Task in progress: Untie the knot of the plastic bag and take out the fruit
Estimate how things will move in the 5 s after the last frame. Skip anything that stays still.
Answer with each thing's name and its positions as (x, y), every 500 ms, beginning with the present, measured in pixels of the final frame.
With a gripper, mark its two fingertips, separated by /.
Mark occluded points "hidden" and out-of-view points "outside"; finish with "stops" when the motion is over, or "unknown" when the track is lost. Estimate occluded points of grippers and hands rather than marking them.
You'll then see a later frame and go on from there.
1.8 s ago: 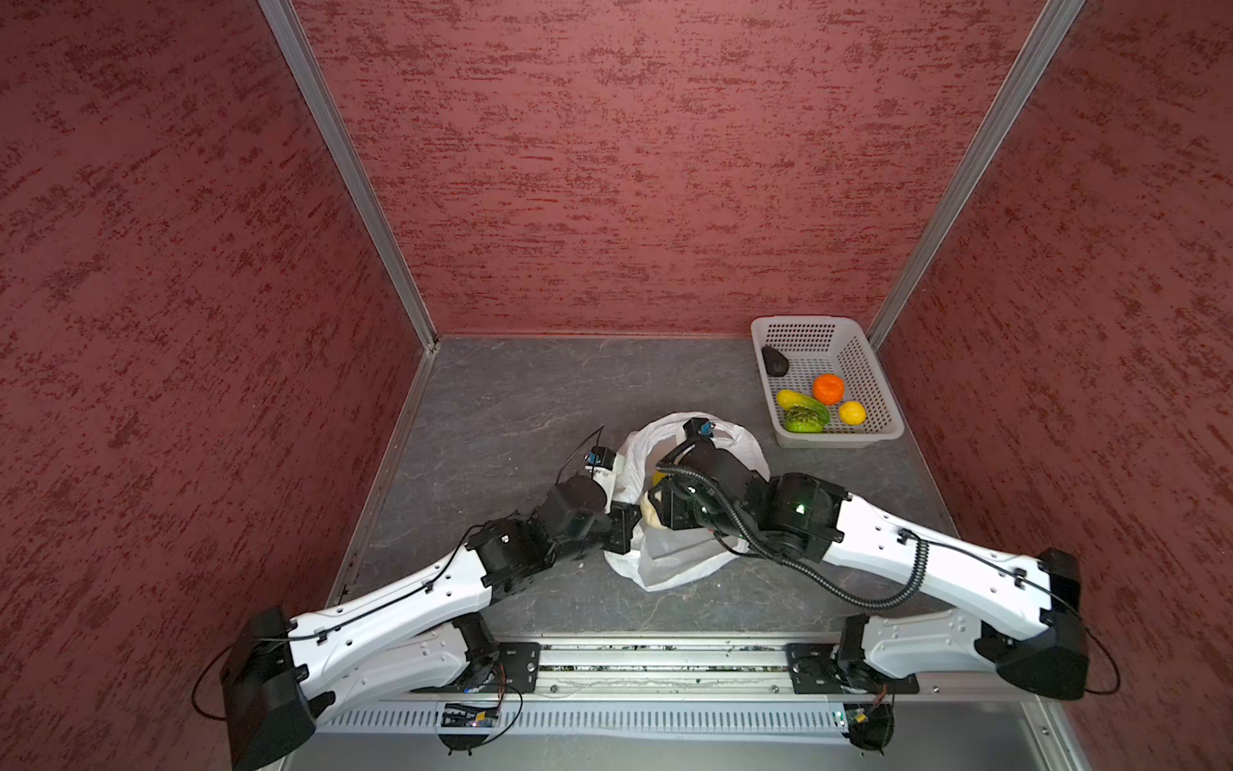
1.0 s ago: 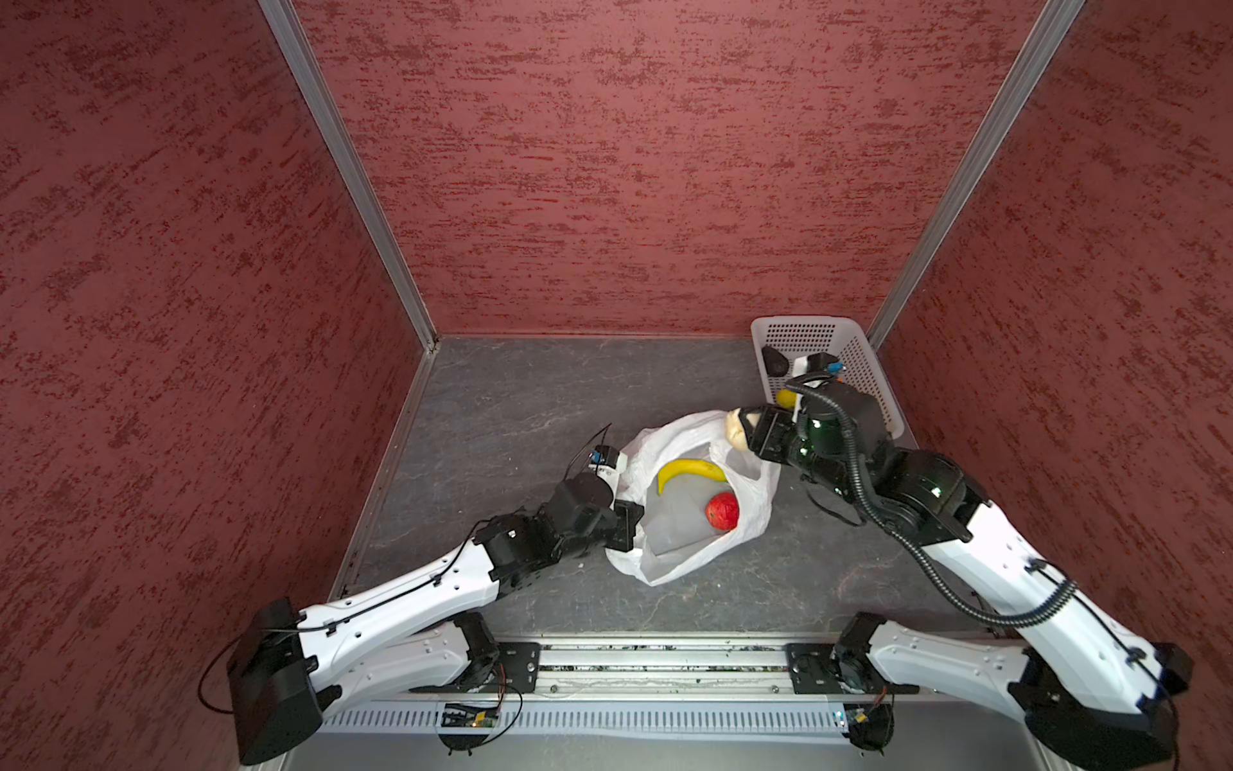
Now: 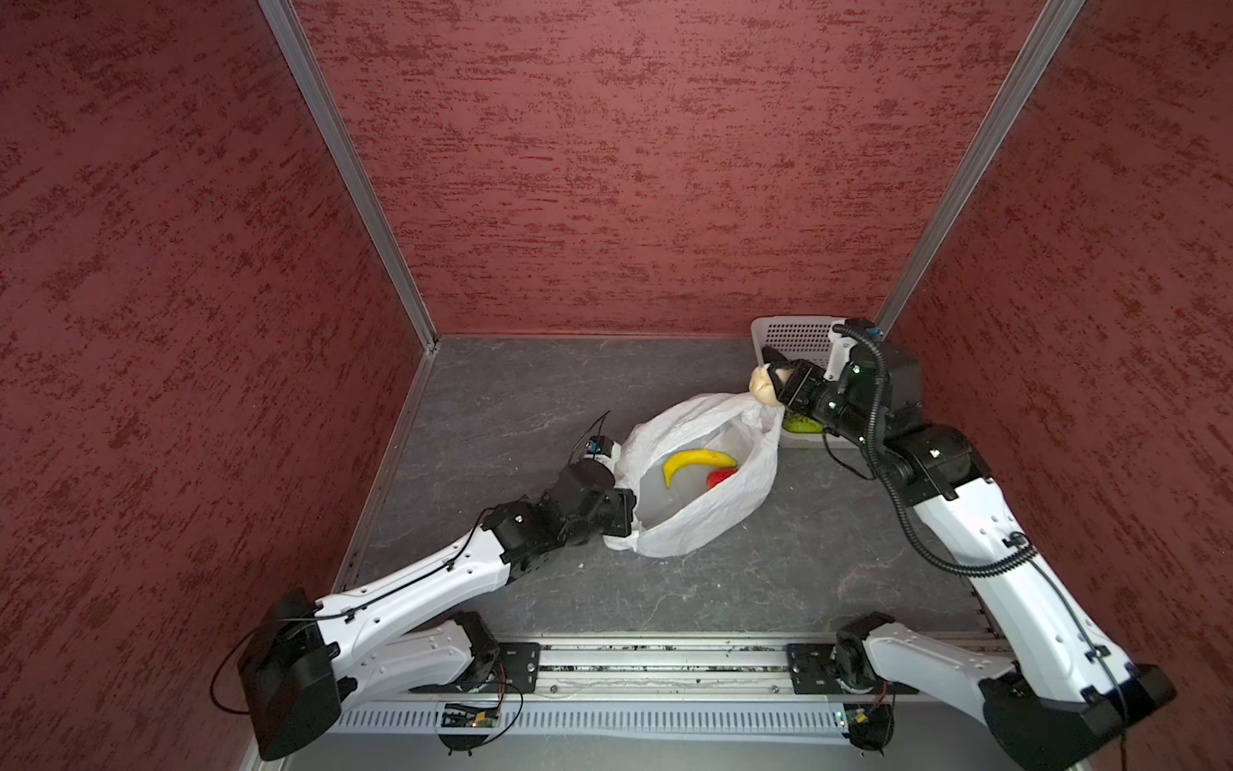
white plastic bag: (697, 476) (695, 468) (693, 469) (692, 476) (690, 480) (691, 482) (692, 482) (692, 482) (697, 485) (703, 490) (713, 509)
pale beige pear: (769, 385) (749, 383) (760, 383) (789, 385) (811, 387) (792, 393) (792, 398) hidden hidden (792, 399) (792, 399)
yellow banana: (699, 463) (698, 453) (695, 453) (690, 461) (688, 465) (688, 466) (688, 466) (688, 466) (692, 467) (697, 468) (721, 478)
robot's left gripper: (634, 500)/(635, 501) (653, 487)/(654, 487) (643, 487)/(644, 487) (629, 495)/(630, 496) (627, 502)/(628, 502) (632, 507)/(633, 507) (632, 505)/(633, 505) (633, 504)/(634, 504) (640, 501)/(641, 502) (657, 516)/(658, 517) (674, 535)/(675, 536)
robot's right gripper: (772, 367)/(792, 376) (740, 381)/(755, 391) (755, 342)/(771, 352) (796, 357)/(814, 367) (814, 374)/(832, 385) (802, 357)/(834, 375) (803, 349)/(843, 369) (734, 385)/(777, 391) (684, 466)/(724, 453) (682, 511)/(723, 502) (707, 541)/(754, 540)

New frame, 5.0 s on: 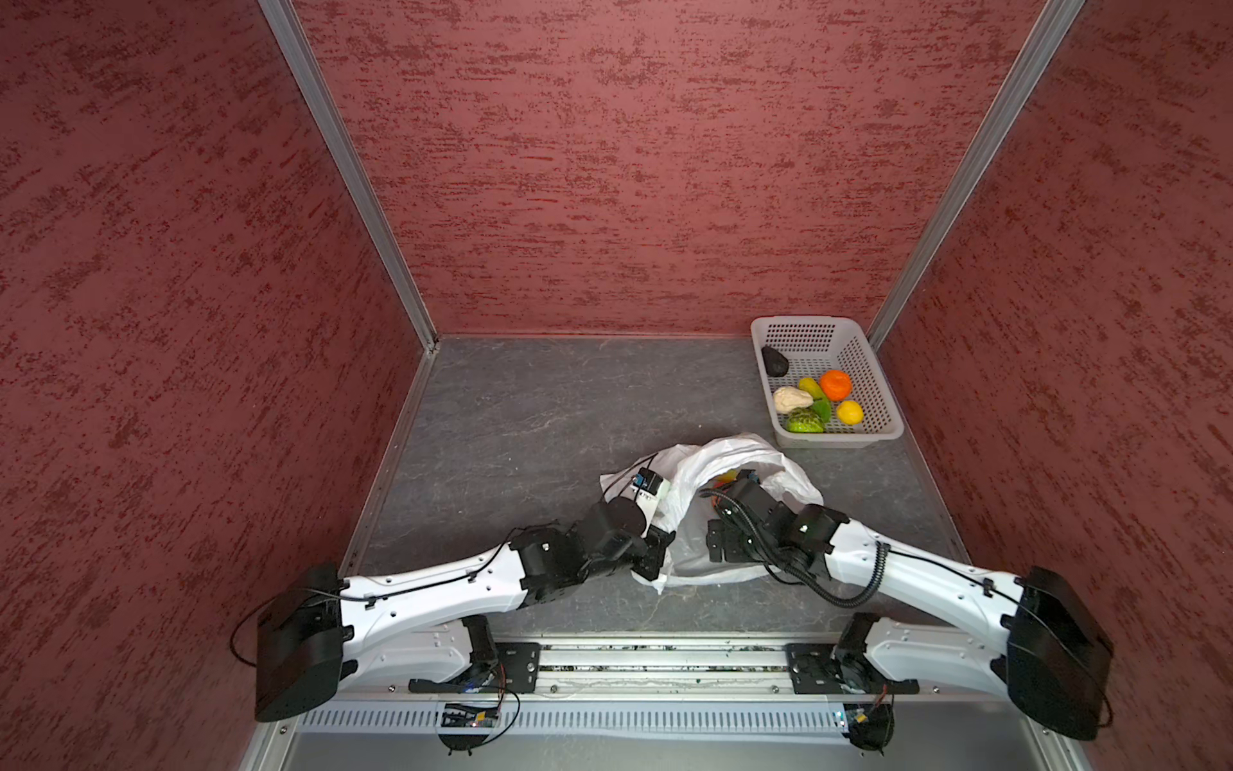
red apple: (724, 490) hidden hidden hidden (709, 495) (701, 495) (694, 497) (702, 468) (747, 417) (793, 389) (808, 380)
yellow banana: (721, 478) hidden hidden hidden hidden (709, 468) (707, 464) (704, 463) (701, 467) stops
robot's left gripper: (674, 535)/(675, 536) (684, 537)/(685, 537) (686, 537)/(686, 537) (685, 535)/(686, 536) (685, 531)/(686, 531) (676, 519)/(677, 519) (670, 509)/(671, 509) (661, 503)/(662, 504) (650, 501)/(651, 502) (634, 508)/(635, 508) (637, 513)/(638, 513)
robot's right gripper: (707, 541)/(754, 540) (697, 506)/(744, 517) (710, 494)/(755, 510) (715, 493)/(741, 502) (708, 493)/(734, 500) (693, 494)/(718, 499) (683, 498)/(709, 500) (689, 476)/(715, 478) (723, 422)/(751, 426) (798, 386)/(825, 398) (809, 380)/(831, 394)

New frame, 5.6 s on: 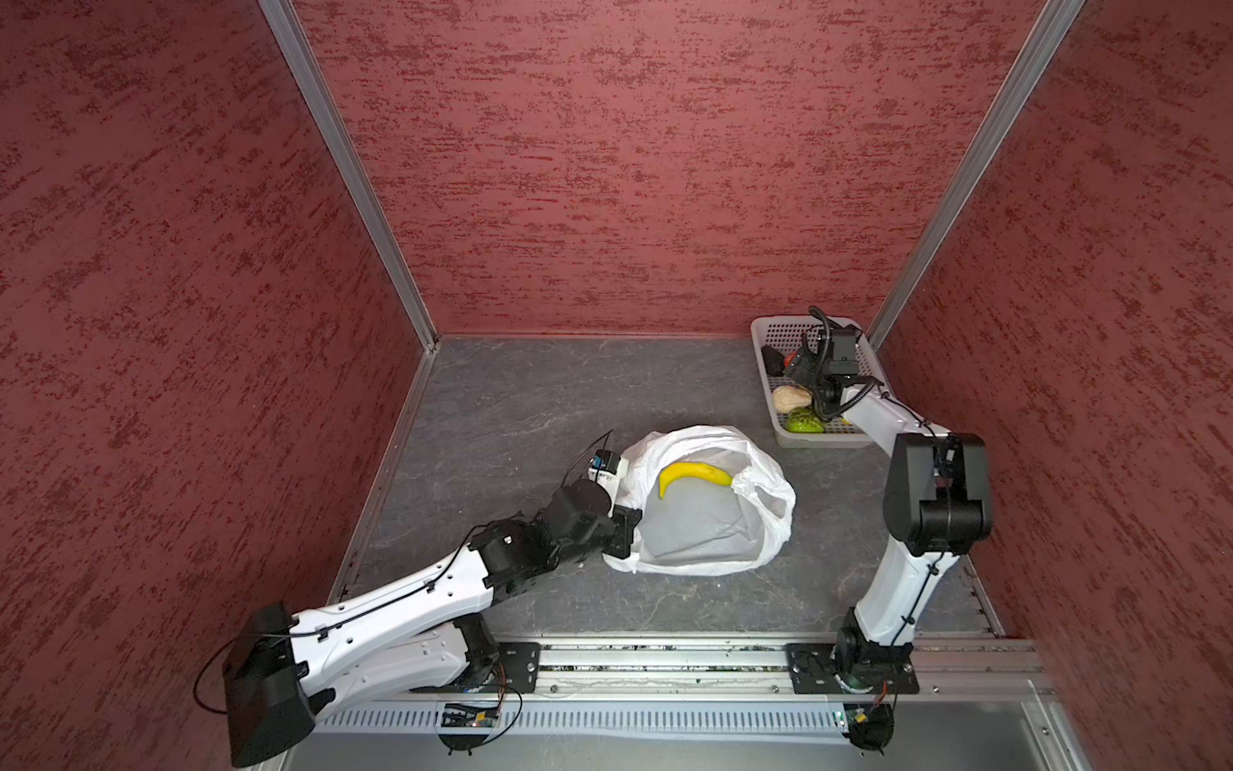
yellow banana: (694, 472) (696, 472) (696, 472) (695, 472) (694, 472) (688, 474) (682, 484) hidden (678, 493) hidden (684, 493)
robot's left gripper: (640, 515)/(641, 515) (644, 515)/(645, 515) (647, 514)/(648, 514) (649, 504)/(650, 504) (648, 495)/(649, 496) (653, 493)/(654, 493) (662, 515)/(663, 515) (662, 530)/(663, 531) stops
robot's right gripper: (799, 360)/(831, 379) (802, 355)/(836, 374) (755, 386)/(796, 395) (689, 456)/(728, 445) (676, 532)/(715, 509) (675, 530)/(714, 512) (662, 489)/(703, 485) (662, 481)/(697, 493) (673, 481)/(692, 487) stops

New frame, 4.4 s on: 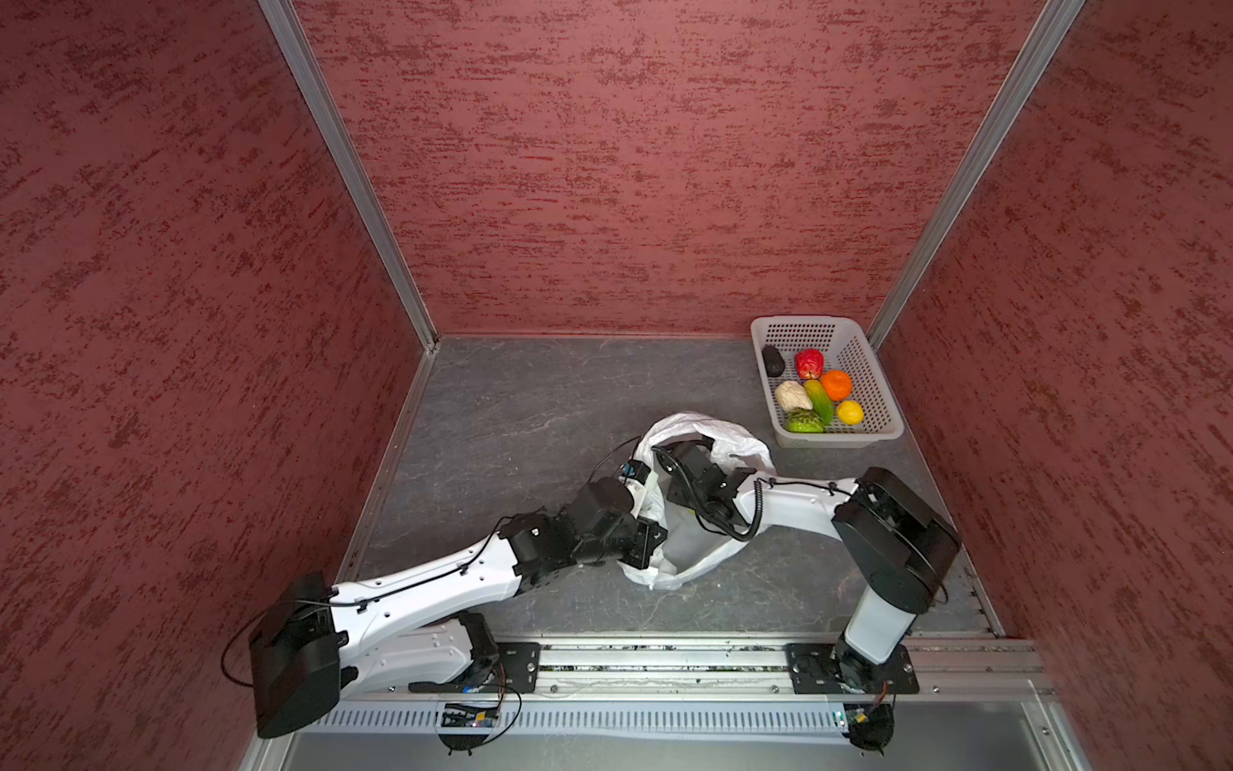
yellow banana: hidden (684, 493) (684, 488) (677, 484) (661, 493) (652, 501) (702, 440) (795, 377) (806, 383) stops
robot's left gripper: (666, 536)/(667, 536) (670, 537)/(671, 537) (669, 536)/(670, 536) (662, 528)/(663, 529) (641, 509)/(642, 509) (634, 502)/(635, 503) (620, 501)/(621, 501) stops
robot's right gripper: (678, 483)/(692, 488) (672, 484)/(695, 490) (672, 482)/(686, 486) (656, 478)/(668, 481) (655, 503)/(668, 503) (638, 522)/(652, 519) (684, 449)/(697, 449) (777, 382)/(790, 388) (790, 375)/(801, 382) (799, 354)/(819, 367) (797, 356)/(823, 373)

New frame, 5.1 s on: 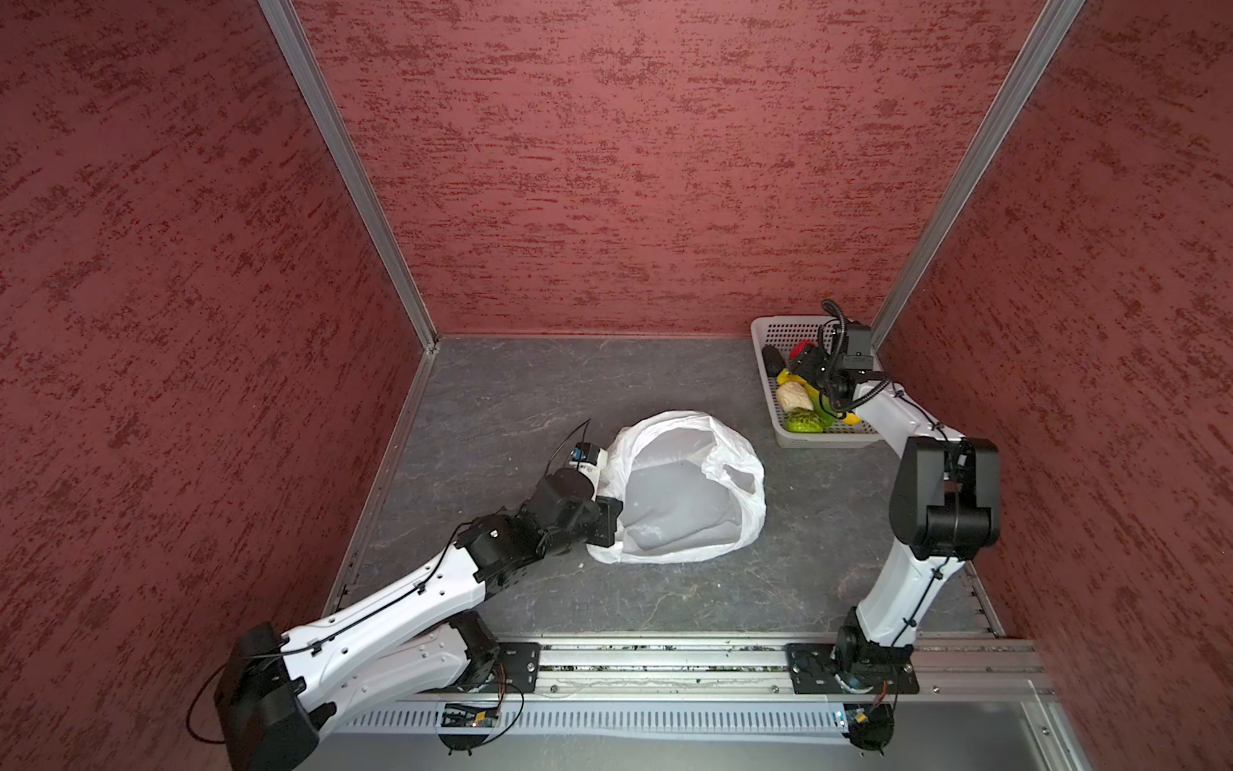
white plastic bag: (678, 490) (670, 475) (652, 435) (653, 412) (663, 443) (666, 456) (670, 456) (667, 455) (663, 430) (655, 421) (655, 422)
robot's left gripper: (621, 506)/(622, 506) (612, 485)/(613, 485) (594, 449)/(595, 449) (592, 436)/(611, 436) (593, 444)/(631, 455) (583, 479)/(623, 486) (589, 478)/(627, 490) (602, 493)/(638, 514) (573, 458)/(614, 480) (550, 467)/(594, 479) (507, 457)/(555, 459)
robot's right gripper: (798, 358)/(824, 374) (789, 386)/(817, 402) (786, 432)/(816, 448) (784, 437)/(815, 454) (775, 434)/(810, 450) (726, 422)/(762, 418) (690, 405)/(728, 384) (706, 381)/(707, 381) (697, 363)/(713, 360) (712, 388)/(759, 379) (780, 419)/(827, 420)

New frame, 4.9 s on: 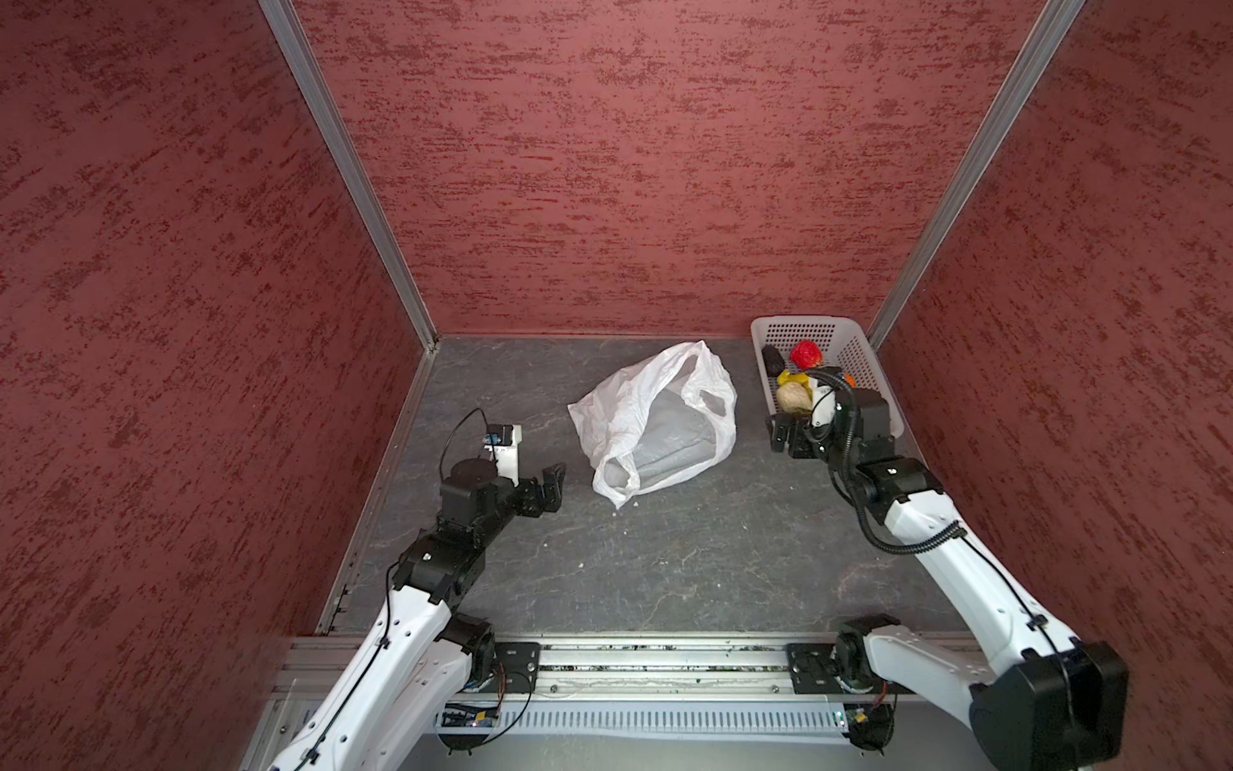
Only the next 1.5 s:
robot's left gripper: (516, 462)/(563, 466) (487, 448)/(533, 444) (485, 435)/(530, 434) (485, 435)/(530, 434)
robot's right gripper: (766, 420)/(813, 419) (807, 423)/(851, 431) stops

